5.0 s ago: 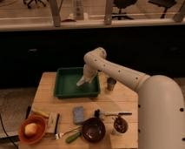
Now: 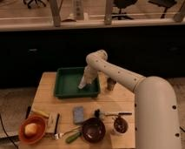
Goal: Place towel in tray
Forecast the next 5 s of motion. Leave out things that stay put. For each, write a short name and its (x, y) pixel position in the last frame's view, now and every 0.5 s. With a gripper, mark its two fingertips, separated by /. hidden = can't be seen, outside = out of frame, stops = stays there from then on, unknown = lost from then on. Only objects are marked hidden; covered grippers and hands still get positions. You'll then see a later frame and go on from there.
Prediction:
small grey towel: (83, 82) (83, 82) (84, 82) (84, 82) (84, 82) (84, 82) (84, 82) (84, 84) stops
robot's right gripper: (87, 82)/(86, 81) (87, 82)/(86, 81) (87, 82)/(87, 81) (87, 82)/(87, 81) (88, 82)/(87, 81) (88, 82)/(86, 81) (92, 86)/(83, 78) (94, 87)/(81, 76) stops

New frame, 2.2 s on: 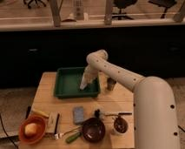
robot's right gripper: (88, 82)/(87, 81) (89, 84)/(85, 80) (93, 87)/(82, 76) stops

